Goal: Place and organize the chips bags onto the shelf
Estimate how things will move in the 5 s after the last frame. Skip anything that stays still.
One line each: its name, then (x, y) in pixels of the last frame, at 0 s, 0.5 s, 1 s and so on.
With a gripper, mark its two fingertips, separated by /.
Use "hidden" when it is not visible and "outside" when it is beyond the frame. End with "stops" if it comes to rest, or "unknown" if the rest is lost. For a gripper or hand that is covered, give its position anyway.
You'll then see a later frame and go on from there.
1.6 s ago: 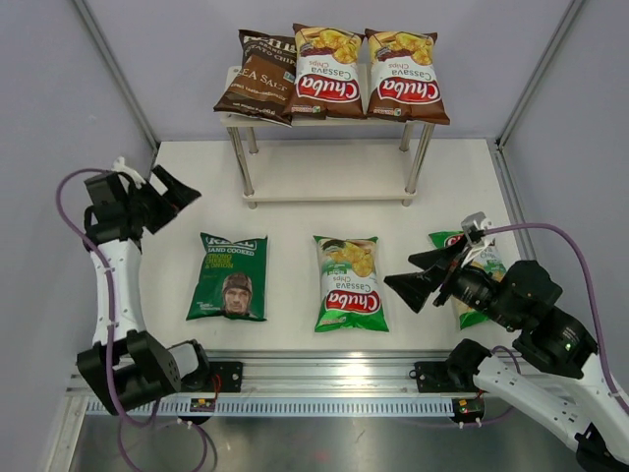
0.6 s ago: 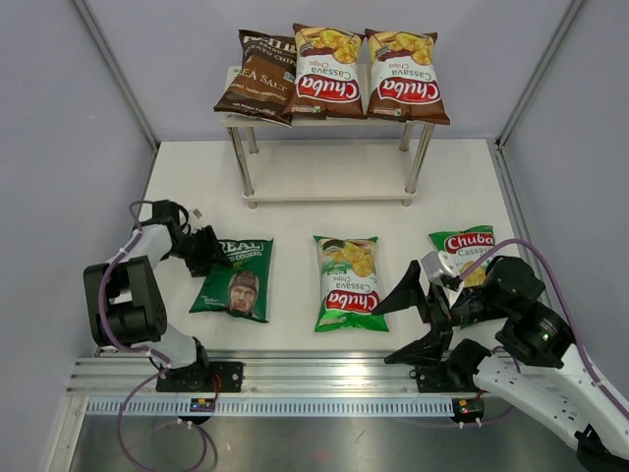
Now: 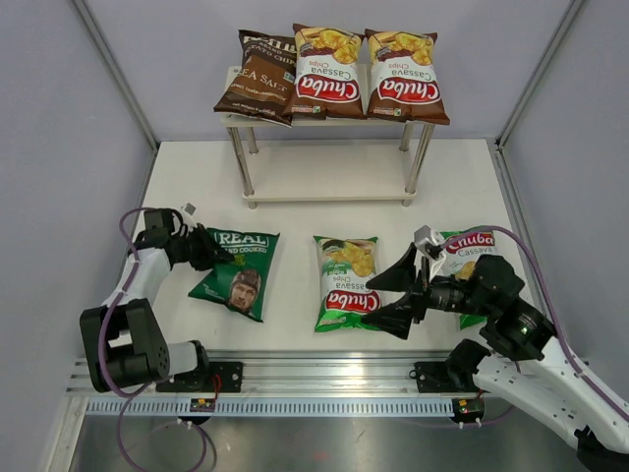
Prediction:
dark green REAL chips bag: (236, 272) (242, 249) (247, 228) (247, 222) (251, 226) (256, 225) (261, 225) (275, 225) (319, 209) (326, 167) (306, 155)
robot's left gripper: (232, 257)/(233, 256) (234, 232)/(234, 231) (230, 220)/(230, 219) (227, 221)/(226, 220) (229, 227)/(228, 226) (233, 231)/(232, 231) (237, 229)/(236, 229) (237, 239)/(235, 221) (180, 240)/(209, 227) (175, 258)/(210, 251) (174, 257)/(210, 253)
robot's right gripper: (361, 316)/(366, 284) (331, 285)/(345, 278) (299, 301)/(308, 287) (252, 299)/(267, 277) (246, 277)/(265, 253) (264, 260)/(279, 243) (277, 246)/(284, 234) (298, 247)/(301, 244) (330, 225)/(333, 226) (331, 178)/(335, 181) (310, 160)/(313, 165)

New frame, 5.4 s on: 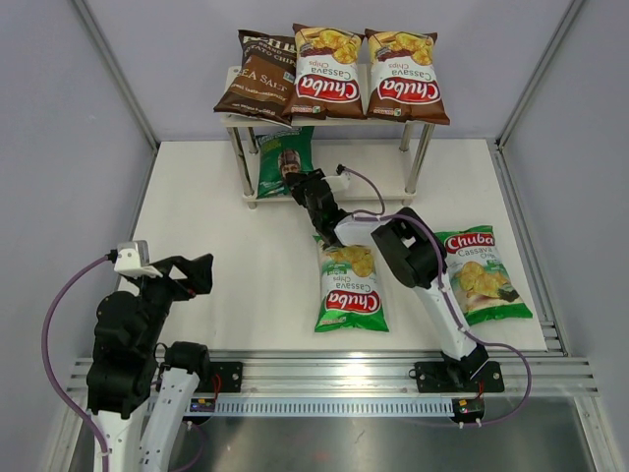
green Chuba cassava chips bag: (350, 284) (350, 284) (350, 284) (350, 284) (350, 284) (350, 284) (350, 284) (354, 283) (348, 280) (338, 247) (339, 240)
robot's left gripper: (174, 258)/(209, 253) (174, 258)/(209, 253) (174, 258)/(209, 253) (173, 258)/(209, 253) (185, 257)/(218, 248) (272, 269)/(292, 259) (317, 279)/(335, 268) (343, 278)/(351, 271) (338, 277)/(342, 271) (328, 248)/(330, 244) (330, 245)/(330, 244)
robot's right gripper: (290, 175)/(294, 180) (278, 176)/(285, 185) (274, 172)/(289, 192) (288, 192)/(307, 213) (309, 191)/(334, 207) (354, 232)/(383, 237) (392, 272)/(418, 273) (384, 283)/(408, 282) (373, 291)/(393, 294) (369, 294)/(382, 302) (362, 287)/(368, 285)

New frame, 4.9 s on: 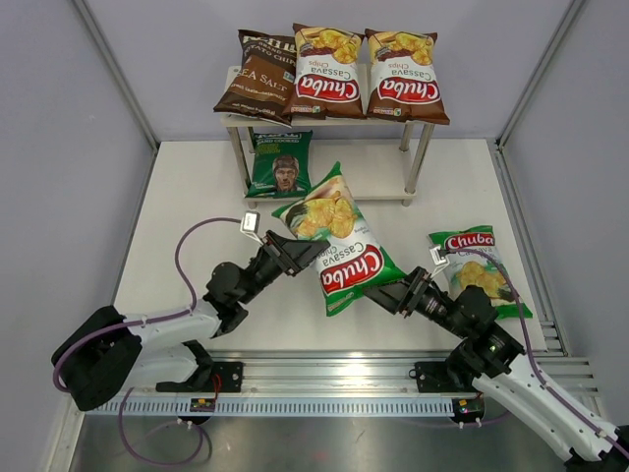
green Chuba cassava chips bag: (339, 240) (342, 243) (353, 235) (355, 196) (355, 164) (343, 160) stops
robot's left gripper: (327, 242)/(327, 241) (334, 247)/(334, 245) (295, 246)/(306, 239) (229, 251)/(258, 249) (207, 262)/(239, 270) (211, 265)/(241, 275) (210, 265)/(241, 276) (210, 267)/(240, 278) (210, 267)/(240, 278) (239, 264)/(270, 270) (303, 266)/(331, 267)
robot's right gripper: (362, 289)/(369, 289) (358, 273)/(363, 270) (359, 257)/(365, 258) (355, 213)/(362, 219) (356, 177)/(361, 184) (344, 175)/(349, 182) (338, 170)/(344, 182) (338, 171)/(350, 190) (349, 183)/(367, 203) (382, 195)/(409, 210) (433, 230)/(466, 245)

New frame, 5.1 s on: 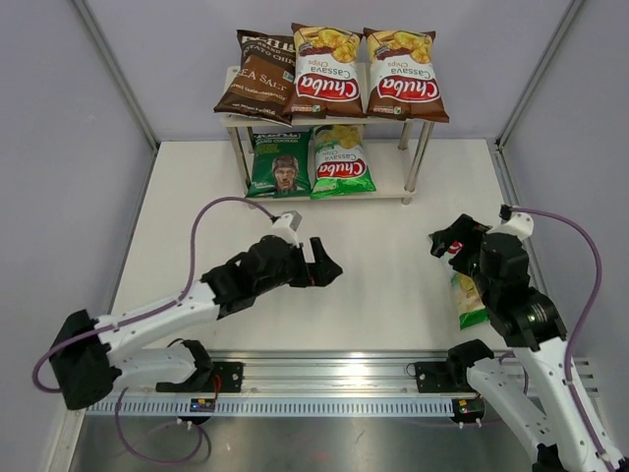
green Chuba cassava chips bag: (479, 275) (480, 275) (480, 275) (477, 272) (447, 265) (384, 252) (322, 229) (318, 236) (323, 234) stops
robot's left gripper: (313, 269)/(341, 269) (396, 269)/(423, 266) (440, 284)/(467, 278) (458, 284)/(475, 277) (449, 279)/(453, 278) (381, 266)/(384, 265) (320, 244)/(322, 243) (314, 247)/(316, 246) (322, 246)/(323, 245) (320, 247)/(321, 246) (323, 252)/(325, 249)
robot's right gripper: (437, 234)/(470, 249) (452, 254)/(484, 269) (459, 274)/(487, 285) (454, 286)/(476, 294) (454, 288)/(476, 294) (438, 281)/(461, 289) (383, 275)/(390, 278) (378, 263)/(379, 258) (352, 263)/(358, 257) (348, 255)/(357, 251) (348, 253)/(351, 250)

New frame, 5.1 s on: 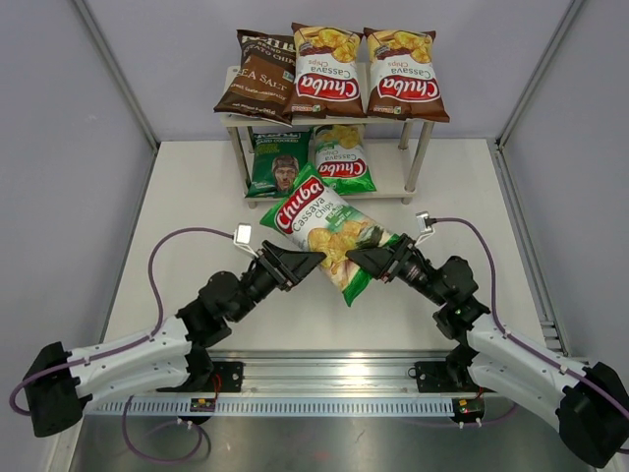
green Chuba cassava chips bag: (328, 232) (357, 209) (367, 183) (376, 161) (382, 146) (382, 150) (383, 153) stops
robot's left gripper: (316, 258)/(323, 252) (255, 245)/(283, 239) (222, 261)/(259, 266) (221, 263)/(258, 271) (219, 263)/(256, 271) (219, 263)/(255, 271) (218, 263)/(255, 271) (218, 263)/(254, 271) (195, 258)/(234, 256) (183, 253)/(222, 247) (184, 256)/(223, 252)
robot's right gripper: (349, 251)/(352, 250) (365, 223)/(370, 227) (370, 165)/(372, 172) (378, 146)/(379, 154) (383, 154)/(384, 163) (382, 162)/(382, 171) (382, 167)/(385, 188) (384, 174)/(392, 198) (387, 179)/(404, 200) (415, 209)/(447, 218) (440, 226)/(478, 233)

